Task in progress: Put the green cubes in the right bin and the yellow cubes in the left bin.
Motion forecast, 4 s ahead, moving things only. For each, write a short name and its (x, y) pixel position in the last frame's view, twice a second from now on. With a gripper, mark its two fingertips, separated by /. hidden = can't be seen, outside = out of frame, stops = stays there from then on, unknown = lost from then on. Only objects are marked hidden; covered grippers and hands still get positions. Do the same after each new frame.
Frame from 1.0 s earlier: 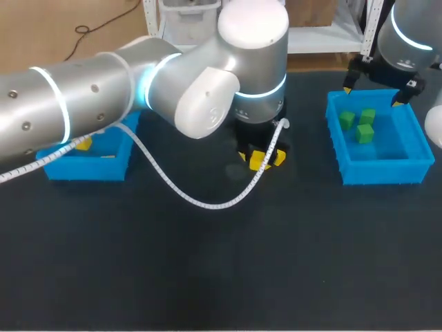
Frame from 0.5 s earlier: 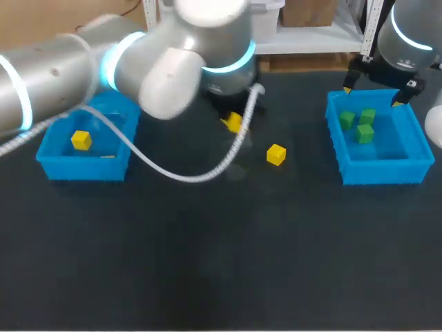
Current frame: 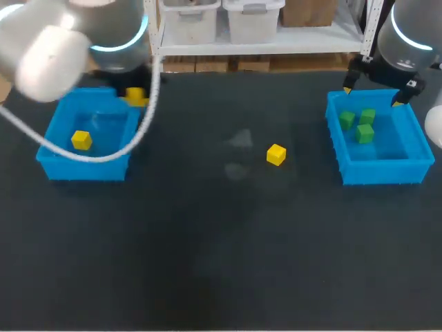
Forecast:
yellow cube: (135, 97) (80, 157) (82, 160) (83, 162) stops
yellow cube: (276, 155) (276, 155) (276, 155) (276, 155) (276, 155) (276, 155) (276, 155) (269, 144) (262, 132)
robot's left gripper: (130, 98)/(144, 99) (80, 109)/(111, 112) (177, 97)/(217, 106) (243, 129)/(276, 148) (255, 135)/(284, 154) (255, 139)/(286, 159) (259, 140)/(288, 160) (263, 152)/(275, 158) (247, 120)/(258, 126)

